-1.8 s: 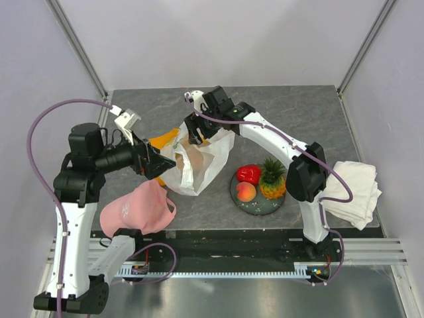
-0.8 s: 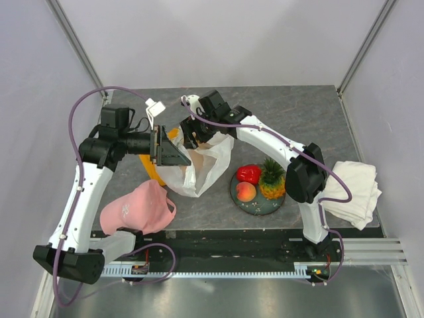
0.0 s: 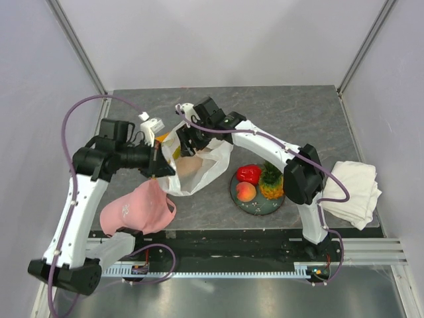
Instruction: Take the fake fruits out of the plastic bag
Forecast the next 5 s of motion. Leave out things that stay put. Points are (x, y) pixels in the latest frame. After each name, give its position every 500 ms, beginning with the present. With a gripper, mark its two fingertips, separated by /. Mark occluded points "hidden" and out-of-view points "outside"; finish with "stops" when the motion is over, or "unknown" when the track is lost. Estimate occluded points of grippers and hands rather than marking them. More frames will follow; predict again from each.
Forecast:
white plastic bag: (194, 160) (186, 163) (182, 162) (181, 159) (181, 159) (181, 171) (181, 179) (179, 183) (182, 185) (188, 186) (192, 186)
yellow-green mango: (179, 152) hidden hidden hidden hidden (184, 182) (184, 185) (184, 188) (185, 188) stops
robot's left gripper: (175, 172)/(175, 172) (149, 182)/(149, 182) (132, 192)/(132, 192) (139, 175)/(139, 175) (140, 166)/(140, 166) (146, 171)/(146, 171) (142, 183)/(142, 183) (137, 196)/(137, 196) (138, 199)/(138, 199) (151, 200)/(151, 200) (153, 196)/(153, 196)
robot's right gripper: (182, 155)/(191, 147) (178, 170)/(189, 161) (167, 161)/(180, 153) (166, 159)/(180, 151) (172, 162)/(173, 162) (169, 164)/(169, 164) (167, 192)/(172, 181) (185, 186)/(188, 174) (197, 200)/(199, 189) (201, 199)/(202, 188) (190, 180)/(188, 168)

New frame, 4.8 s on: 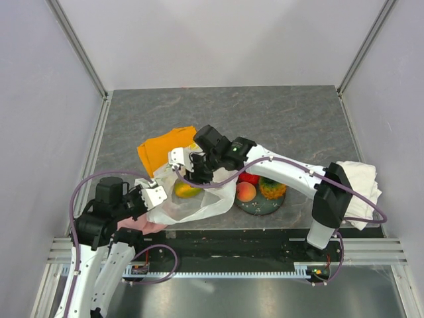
white plastic bag: (192, 187) (191, 185) (190, 182) (191, 179) (192, 179) (191, 179) (190, 175) (190, 168) stops
yellow-green mango: (187, 189) (187, 188) (186, 188) (185, 189) (185, 190) (183, 190) (181, 175) (180, 147) (228, 181) hidden hidden
robot's left gripper: (152, 199)/(152, 199) (151, 193)/(151, 193) (149, 193)/(149, 193) (150, 185)/(150, 185) (149, 180)/(149, 180) (148, 185)/(148, 185) (147, 185)/(147, 185) (148, 183)/(148, 183) stops
robot's right gripper: (192, 186)/(190, 174) (187, 189)/(184, 176) (186, 189)/(184, 181) (184, 160)/(184, 158) (189, 157)/(189, 148) (188, 193)/(185, 179) (184, 191)/(183, 182) (187, 151)/(188, 138) (237, 181)/(236, 168) (259, 208)/(259, 196) (258, 209)/(258, 197)

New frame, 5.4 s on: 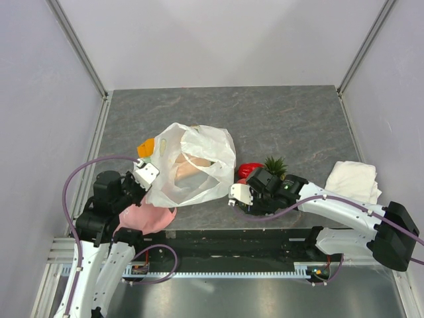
round orange fruit: hidden hidden hidden (218, 160) (225, 159) hidden (219, 158) (211, 161) (207, 166) (211, 161) (217, 163)
robot's left gripper: (148, 182)/(148, 182) (150, 183)/(150, 183) (151, 182)/(151, 182) (148, 179)/(148, 179) (149, 181)/(149, 181) (149, 181)/(149, 181) (149, 181)/(149, 181) (151, 178)/(151, 178) (143, 167)/(143, 167) (148, 171)/(148, 171) (148, 172)/(148, 172)
robot's right gripper: (262, 211)/(262, 196) (249, 202)/(251, 178) (193, 180)/(195, 165) (195, 171)/(198, 158) (218, 165)/(224, 146) (228, 165)/(231, 147) (213, 161)/(215, 145) (200, 165)/(204, 149) (194, 172)/(200, 155) (201, 167)/(209, 150) (211, 172)/(217, 153)

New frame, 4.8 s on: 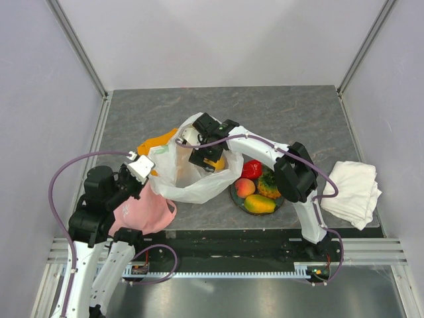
robot's right gripper: (208, 170)/(214, 152) (218, 176)/(221, 157) (209, 173)/(210, 156) (198, 161)/(202, 144) (199, 173)/(206, 154) (206, 165)/(207, 144) (212, 169)/(211, 154) (191, 171)/(191, 157) (192, 166)/(192, 147) (209, 175)/(206, 158) (220, 171)/(216, 154)

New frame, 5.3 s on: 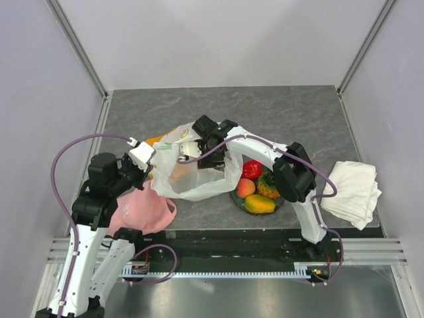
white plastic bag: (195, 164) (199, 153) (209, 157) (202, 150) (189, 151) (185, 153) (185, 154) (185, 155) stops
round orange fruit: (215, 162) (198, 148) (189, 136) (246, 186) (253, 193) hidden hidden hidden hidden hidden hidden
robot's left gripper: (152, 165)/(152, 165) (153, 165)/(153, 165) (152, 161)/(152, 161) (147, 151)/(147, 151) (135, 141)/(135, 141) (135, 144)/(135, 144) (136, 146)/(136, 146) (136, 148)/(136, 148) stops
robot's right gripper: (216, 167)/(214, 152) (203, 158)/(202, 141) (192, 146)/(194, 130) (248, 185)/(240, 167) (264, 196)/(251, 182) (260, 193)/(247, 180) (258, 192)/(245, 180) (261, 195)/(247, 183) (263, 197)/(247, 185) (267, 200)/(247, 185) (263, 194)/(244, 178)

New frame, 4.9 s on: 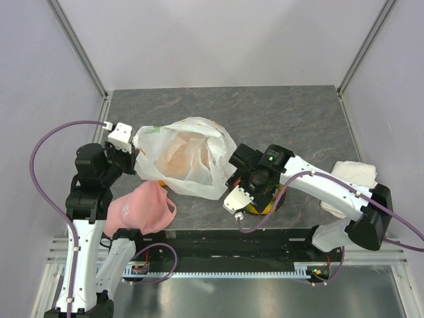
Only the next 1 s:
white plastic bag: (186, 157) (185, 154) (185, 141)
robot's left gripper: (138, 149)/(138, 149) (137, 148)/(137, 148) (142, 119)/(142, 119)
robot's right gripper: (263, 194)/(243, 178) (240, 166)/(231, 140) (278, 113)/(299, 101)

